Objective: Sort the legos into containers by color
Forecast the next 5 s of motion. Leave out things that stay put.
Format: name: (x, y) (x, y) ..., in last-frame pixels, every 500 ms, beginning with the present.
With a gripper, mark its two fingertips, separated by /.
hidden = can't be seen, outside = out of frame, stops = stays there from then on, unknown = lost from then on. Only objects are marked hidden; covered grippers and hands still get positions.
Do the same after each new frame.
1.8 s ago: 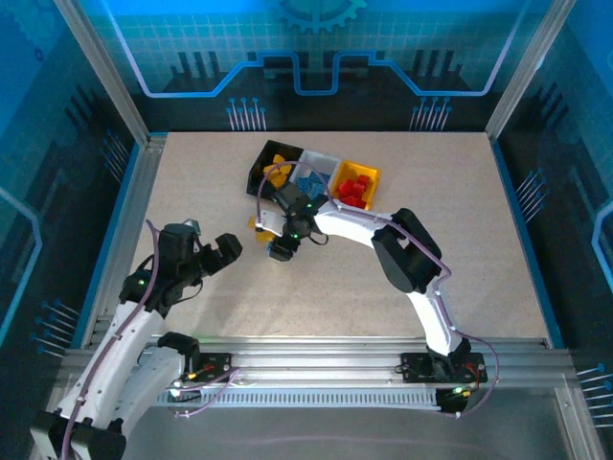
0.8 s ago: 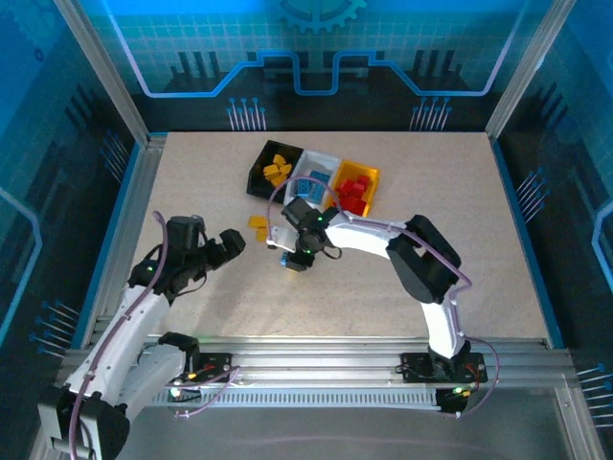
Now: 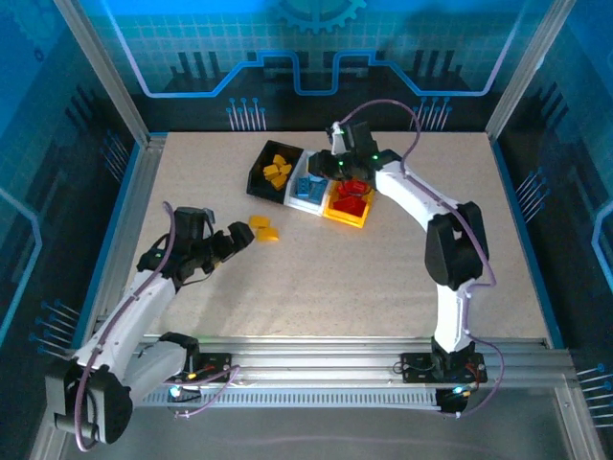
robot's left gripper: (224, 253)/(249, 235) (221, 256)/(246, 238) (220, 257)/(245, 239) (220, 257)/(245, 239) (218, 256)/(243, 237) (214, 255)/(239, 235) (214, 255)/(238, 236) (212, 258)/(237, 238) (209, 259)/(235, 241) (207, 262)/(233, 243) (207, 266)/(233, 246)
robot's right gripper: (310, 167)/(317, 169) (311, 159)/(318, 164) (313, 159)/(320, 166) (311, 154)/(321, 165) (300, 156)/(313, 161) (274, 215)/(287, 204) (269, 249)/(276, 232) (271, 248)/(278, 229) (267, 244)/(273, 226) (273, 259)/(278, 244) (264, 255)/(275, 239)

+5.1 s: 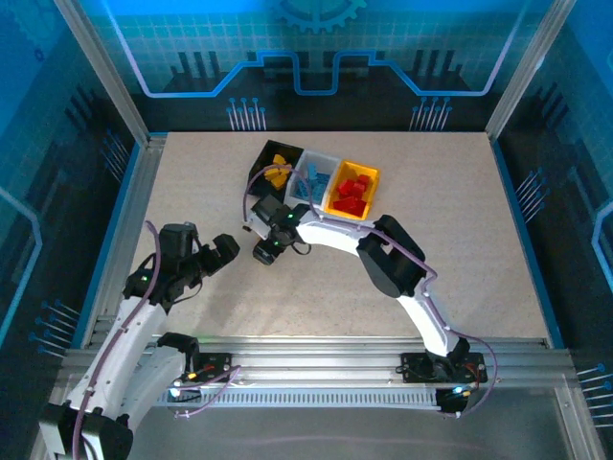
yellow lego brick: hidden hidden hidden hidden (302, 169) hidden hidden hidden (287, 163) stops
robot's left gripper: (207, 266)/(233, 246) (205, 265)/(231, 245) (204, 267)/(230, 247) (214, 263)/(239, 243) (223, 260)/(246, 240) (220, 265)/(243, 244) (218, 266)/(242, 245) (220, 251)/(249, 235) (239, 215)/(268, 218) (253, 203)/(279, 209) (256, 207)/(282, 212)
robot's right gripper: (262, 255)/(274, 239) (262, 251)/(269, 244) (280, 251)/(287, 245) (319, 226)/(328, 223) (287, 152)/(295, 153) (276, 149)/(283, 152) (277, 149)/(291, 155) (288, 158)/(304, 160) (318, 202)/(334, 200) (328, 202)/(345, 200) (331, 203)/(348, 202)

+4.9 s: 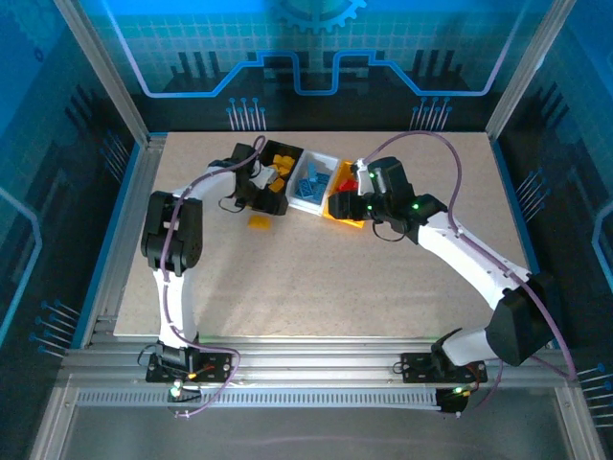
yellow lego brick: (259, 222) (259, 222) hidden hidden hidden hidden (267, 154) (271, 158) stops
robot's left gripper: (256, 206)/(282, 211) (257, 214)/(283, 220) (256, 237)/(282, 244) (252, 238)/(273, 243) (255, 237)/(264, 240) (255, 232)/(264, 231) (269, 159)/(276, 154) (276, 155)/(286, 147) (274, 156)/(287, 145) (259, 160)/(284, 145) (243, 195)/(271, 190)
robot's right gripper: (331, 204)/(348, 202) (331, 204)/(349, 203) (331, 209)/(348, 207) (331, 211)/(348, 210) (329, 210)/(346, 209) (329, 209)/(346, 209) (341, 220)/(358, 219) (360, 232)/(378, 233) (361, 234)/(380, 235) (358, 235)/(378, 234) (363, 219)/(386, 214)

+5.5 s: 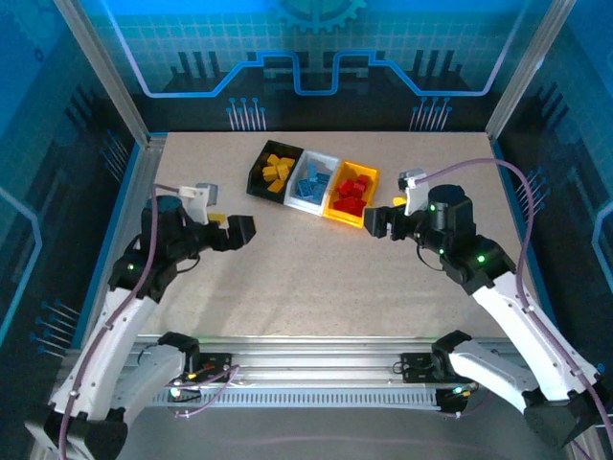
robot's left gripper: (225, 217)/(254, 219) (209, 242)/(237, 241) (197, 240)/(229, 238) (188, 227)/(222, 220) (186, 220)/(220, 213) (197, 214)/(229, 212) stops
robot's right gripper: (367, 208)/(394, 201) (382, 215)/(419, 207) (401, 215)/(435, 212) (401, 212)/(432, 212) (398, 208)/(429, 206) (394, 209)/(425, 206) (390, 211)/(421, 206) (390, 215)/(420, 208) (391, 223)/(423, 216) (392, 216)/(424, 210) (392, 216)/(424, 210)

